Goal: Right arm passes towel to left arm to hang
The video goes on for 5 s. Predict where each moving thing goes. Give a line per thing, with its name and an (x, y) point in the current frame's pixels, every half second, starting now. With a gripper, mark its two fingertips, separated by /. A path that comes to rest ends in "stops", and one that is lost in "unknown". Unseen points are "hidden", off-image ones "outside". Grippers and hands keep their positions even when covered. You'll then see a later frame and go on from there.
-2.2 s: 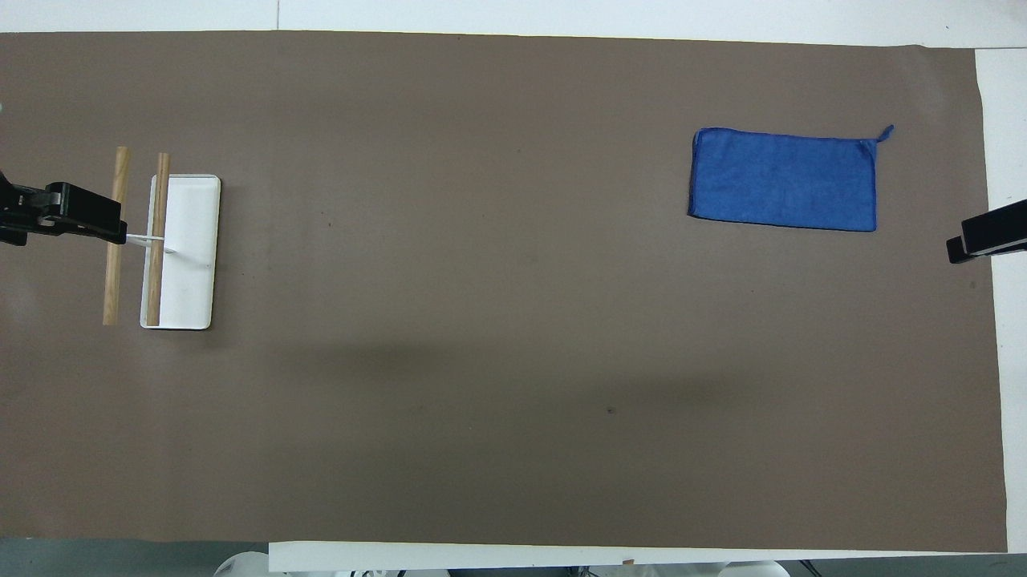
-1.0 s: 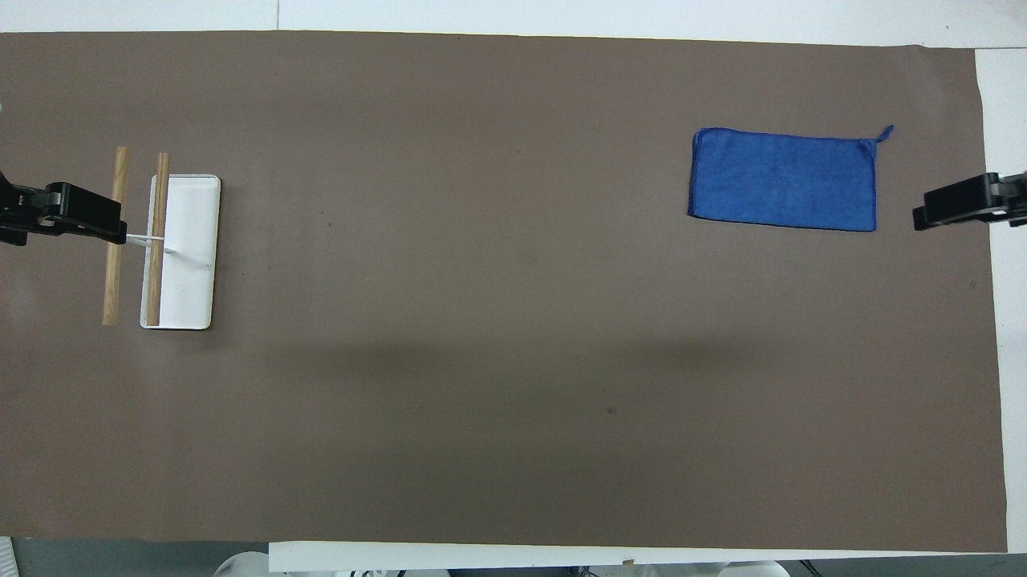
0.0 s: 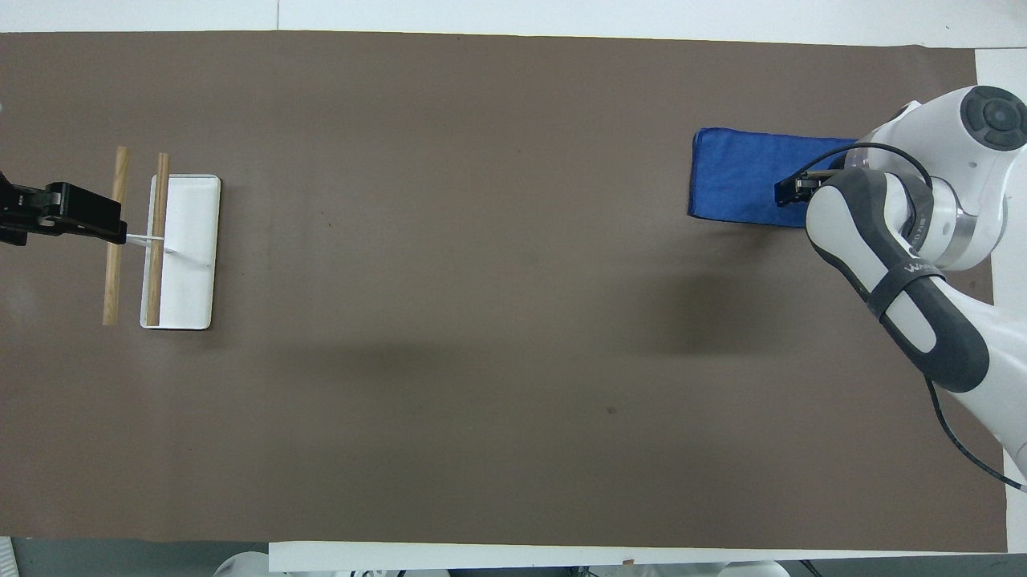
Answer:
blue towel: (785, 180) (785, 180) (785, 180) (783, 183) (777, 191) (723, 206) (619, 236) (534, 259) (474, 260) (456, 260) (456, 260)
robot's left gripper: (110, 232)/(16, 235) (109, 228)/(15, 230) (111, 226)/(17, 230) (100, 221)/(7, 237) (86, 205)/outside (102, 195)/(24, 242) (260, 186)/(216, 254) (339, 203)/(314, 275) (411, 235)/(392, 306) (409, 246)/(392, 305) (407, 250)/(392, 298)
robot's right gripper: (831, 201)/(779, 201) (815, 198)/(770, 200) (810, 205)/(768, 207) (796, 204)/(784, 205) (792, 211)/(788, 212) (754, 205)/(750, 204) (609, 226)/(604, 223) (548, 239)/(544, 235) (487, 228)/(484, 223) (477, 229)/(473, 224) (477, 230)/(473, 225)

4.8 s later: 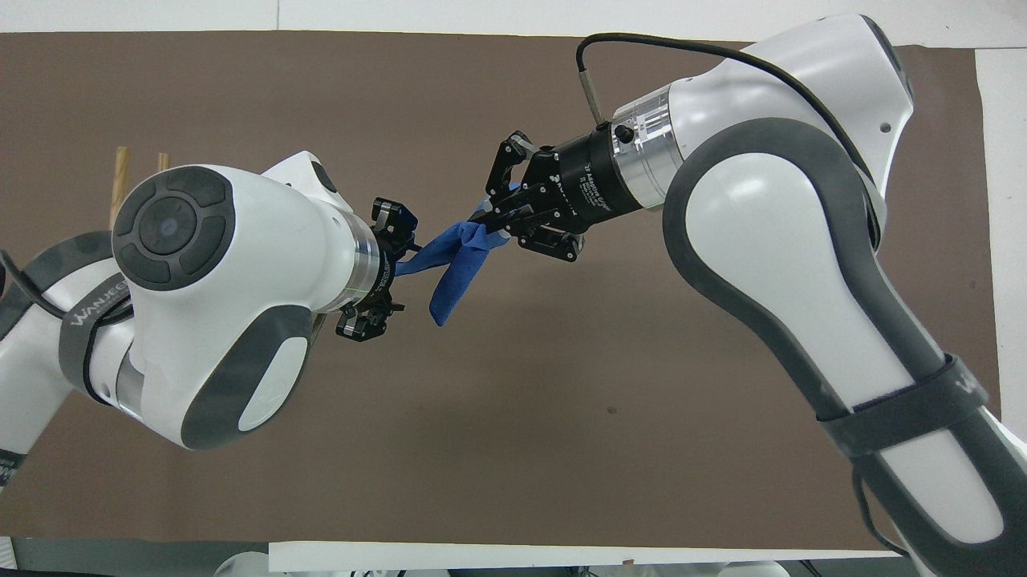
blue towel: (456, 260) (456, 260) (457, 260) (409, 298) (371, 229) (212, 241) (140, 215) (123, 222) (125, 227) (146, 229) (156, 229)
robot's left gripper: (407, 247)/(391, 302) (405, 261)/(396, 289) (401, 273)/(400, 275) (372, 255)/(372, 257) (280, 214)/(279, 216) (126, 201)/(125, 203) outside outside outside outside (5, 225)/outside
robot's right gripper: (477, 229)/(473, 224) (477, 230)/(473, 225) (477, 230)/(473, 225) (526, 242)/(487, 199) (703, 191)/(639, 171) (968, 194)/(875, 184) outside/(965, 235) outside/(973, 256) outside/(964, 262) stops

